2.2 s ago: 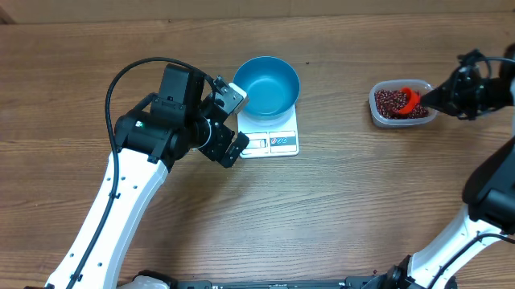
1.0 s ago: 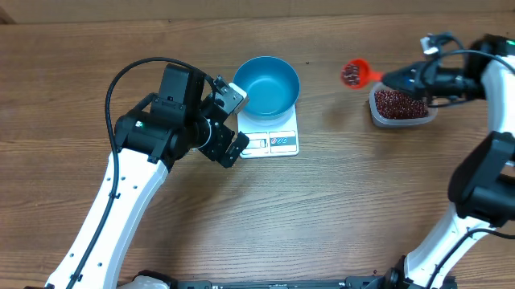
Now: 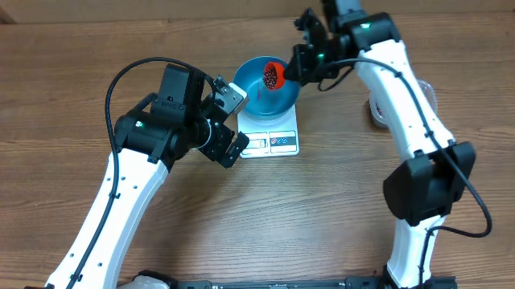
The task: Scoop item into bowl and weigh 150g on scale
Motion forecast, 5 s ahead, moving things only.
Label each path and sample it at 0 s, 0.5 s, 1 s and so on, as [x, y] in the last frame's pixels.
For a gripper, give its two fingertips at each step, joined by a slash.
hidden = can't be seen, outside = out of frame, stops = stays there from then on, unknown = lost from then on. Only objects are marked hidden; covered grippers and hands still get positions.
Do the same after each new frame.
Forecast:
red measuring scoop: [278, 75] hidden hidden [323, 56] [425, 74] [422, 100] [410, 104] [398, 104] [395, 99] [393, 90] [392, 80]
robot's right gripper: [287, 78]/[287, 78] [283, 84]/[283, 84] [286, 82]/[286, 82] [334, 63]/[334, 63] [440, 82]/[440, 82] [429, 104]/[429, 104] [412, 111]/[412, 111] [399, 108]/[399, 108] [403, 103]/[403, 103] [427, 102]/[427, 102] [421, 90]/[421, 90]

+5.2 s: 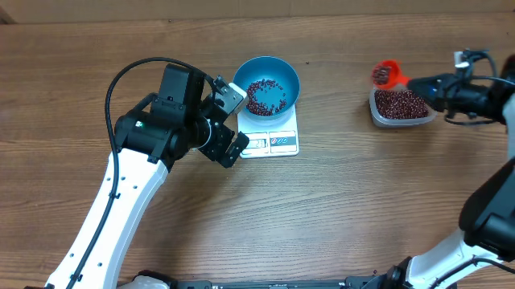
red measuring scoop: [392, 76] [348, 72] [303, 68] [277, 63] [277, 59] [284, 57] [356, 52] [406, 65] [416, 90] [413, 99] [407, 104]
robot's right gripper: [403, 86]/[403, 86] [337, 79]/[337, 79] [296, 71]/[296, 71] [288, 74]/[288, 74] [289, 74]/[289, 74] [288, 76]/[288, 76] [364, 56]/[364, 56] [433, 83]/[433, 83] [422, 101]/[422, 101] [422, 106]/[422, 106] [406, 108]/[406, 108]

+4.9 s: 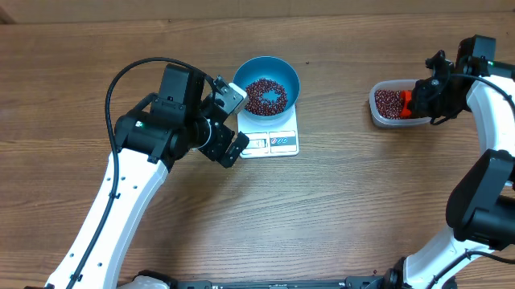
red measuring scoop: [409, 104] [400, 104] [403, 100] [406, 92] [410, 83] [346, 81] [303, 81] [278, 82] [281, 81] [282, 75] [282, 69]
robot's right gripper: [409, 108]/[409, 108] [401, 110]/[401, 110] [412, 105]/[412, 105] [433, 103]/[433, 103] [422, 94]/[422, 94] [360, 90]/[360, 90] [303, 86]/[303, 86] [291, 89]/[291, 89] [292, 87]/[292, 87] [292, 84]/[292, 84] [293, 76]/[293, 76]

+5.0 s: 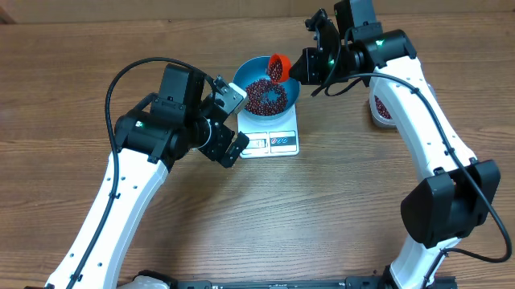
red measuring scoop: [282, 69] [277, 69] [273, 66] [275, 65] [276, 65] [301, 54] [396, 46] [422, 48] [428, 51] [430, 61] [421, 74]
robot's right gripper: [293, 76]/[293, 76] [283, 84]/[283, 84] [284, 83]/[284, 83] [285, 84]/[285, 84] [286, 83]/[286, 83] [309, 68]/[309, 68] [412, 60]/[412, 60] [432, 62]/[432, 62] [432, 65]/[432, 65] [435, 74]/[435, 74] [423, 83]/[423, 83]

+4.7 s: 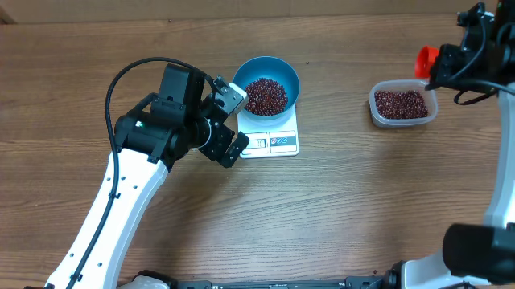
red measuring scoop: [430, 63] [416, 81] [414, 88] [410, 96] [405, 101] [396, 102] [384, 96] [369, 88] [354, 80] [323, 74] [282, 68]
robot's right gripper: [432, 76]/[432, 76] [423, 89]/[423, 89] [421, 94]/[421, 94] [416, 102]/[416, 102] [411, 104]/[411, 104] [397, 104]/[397, 104] [410, 102]/[410, 102] [427, 99]/[427, 99] [392, 88]/[392, 88] [322, 84]/[322, 84] [291, 74]/[291, 74]

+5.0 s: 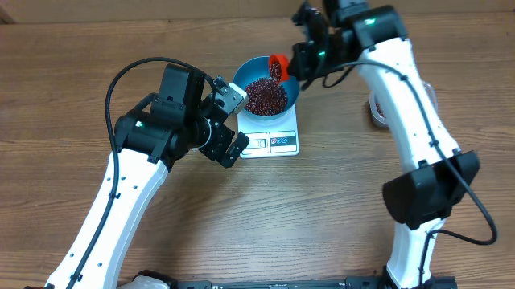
red measuring scoop: [282, 68] [286, 69] [290, 69] [356, 67] [421, 81] [416, 100] [405, 104] [394, 104] [402, 101] [417, 94] [369, 83]
robot's right gripper: [291, 74]/[291, 74] [288, 78]/[288, 78] [293, 79]/[293, 79] [369, 72]/[369, 72] [427, 86]/[427, 86] [422, 102]/[422, 102] [409, 108]/[409, 108] [397, 106]/[397, 106] [411, 103]/[411, 103] [431, 100]/[431, 100] [383, 89]/[383, 89]

